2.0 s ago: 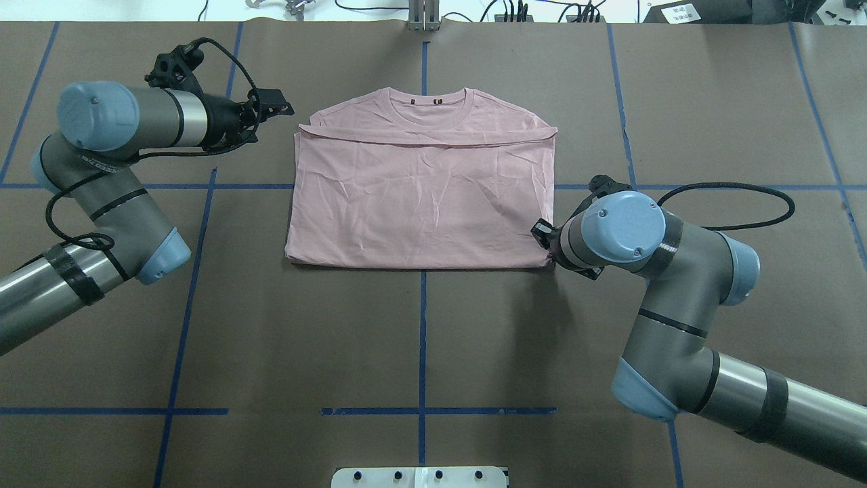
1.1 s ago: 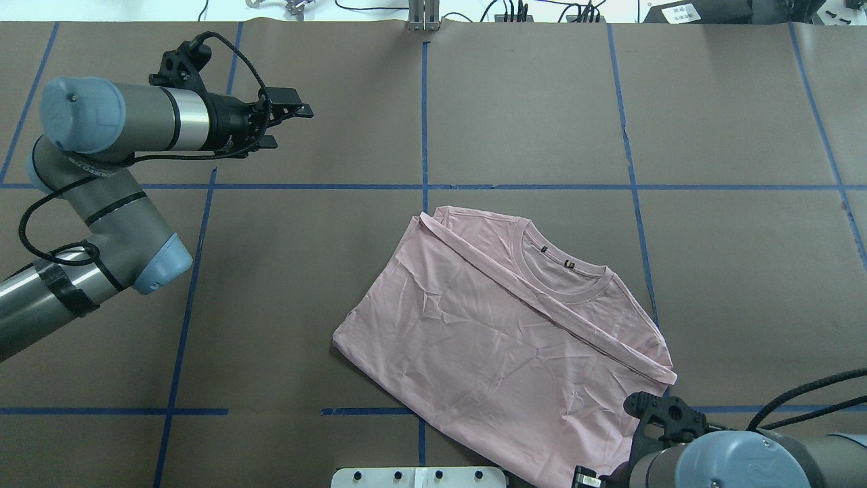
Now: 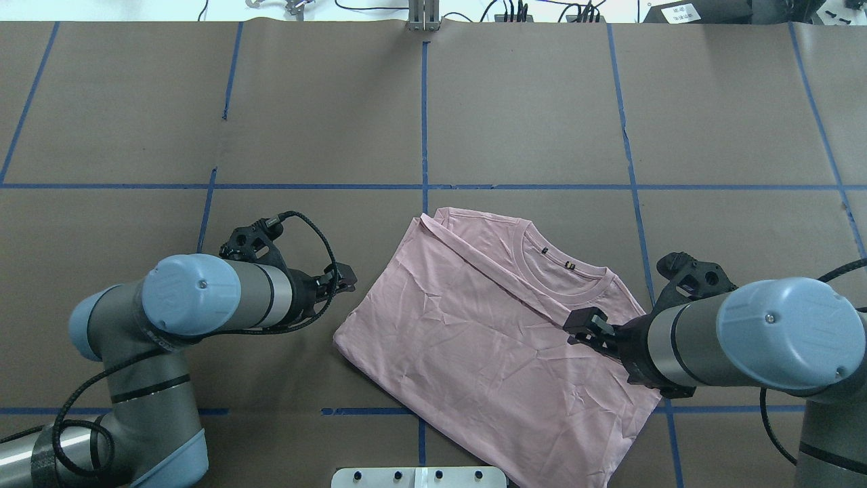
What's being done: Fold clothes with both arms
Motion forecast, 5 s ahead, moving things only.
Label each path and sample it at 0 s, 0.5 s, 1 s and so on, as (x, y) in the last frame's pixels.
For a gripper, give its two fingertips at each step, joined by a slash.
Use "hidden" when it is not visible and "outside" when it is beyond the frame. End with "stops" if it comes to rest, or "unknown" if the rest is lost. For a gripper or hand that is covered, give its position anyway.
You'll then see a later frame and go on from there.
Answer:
pink t-shirt: (509, 344) (509, 344) (510, 344) (503, 335) (476, 306) (434, 255) (417, 233) stops
robot's left gripper: (314, 312)/(351, 289) (330, 340)/(359, 324) (338, 343)/(346, 339) (334, 319)/(334, 319) (334, 215)/(334, 215) (340, 118)/(340, 118) (333, 97)/(348, 89) (312, 122)/(336, 108) stops
robot's right gripper: (574, 337)/(628, 373) (571, 329)/(624, 364) (571, 329)/(624, 364) (573, 326)/(626, 361) (572, 311)/(624, 347) (556, 303)/(608, 339) (522, 298)/(572, 332) (482, 309)/(525, 343) (475, 318)/(512, 348) (474, 333)/(510, 360) (477, 341)/(509, 365)

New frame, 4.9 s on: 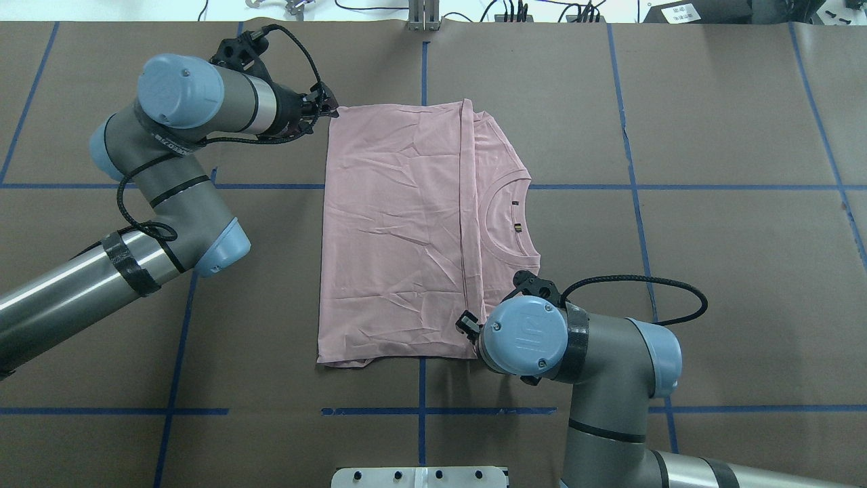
pink t-shirt: (417, 233) (420, 237) (423, 240) (422, 241) (421, 243) (421, 243) (421, 243) (421, 243) (421, 243) (423, 246) (427, 253)
robot's left gripper: (312, 127)/(335, 112) (312, 127)/(335, 111) (312, 126)/(336, 111) (313, 128)/(336, 112) (311, 219)/(333, 199) (311, 331)/(338, 309) (314, 365)/(342, 344) (317, 372)/(344, 352) (324, 368)/(338, 357) (329, 363)/(330, 362) (333, 366)/(334, 365)
robot's right gripper: (476, 340)/(509, 365) (476, 342)/(505, 364) (488, 352)/(492, 355) (485, 352)/(487, 354) (485, 352)/(487, 353) (486, 351)/(488, 353) (485, 351)/(487, 353) (484, 349)/(486, 351) (484, 350)/(486, 351) (484, 349)/(486, 351) (502, 354)/(505, 356)

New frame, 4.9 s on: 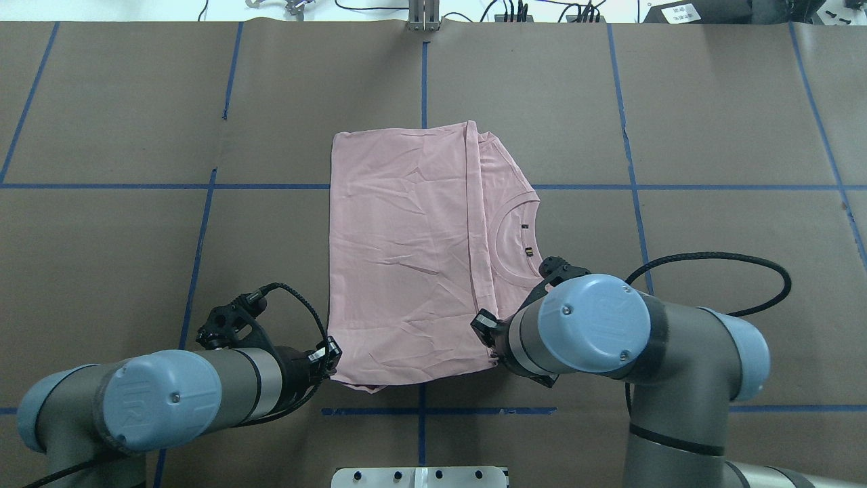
pink t-shirt: (427, 256) (430, 243) (437, 223) (433, 213) stops
robot's left gripper: (330, 366)/(332, 365) (341, 293)/(342, 292) (332, 200)/(334, 199) (337, 172)/(338, 171) (314, 130)/(327, 124) (279, 113)/(322, 100) (136, 82)/(181, 88) outside outside outside outside
robot's right gripper: (497, 354)/(499, 355) (507, 287)/(509, 289) (491, 192)/(493, 194) (483, 161)/(485, 162) (480, 122)/(492, 133) (523, 85)/(560, 112) (666, 74)/(709, 92) (817, 80)/(866, 88) outside outside outside

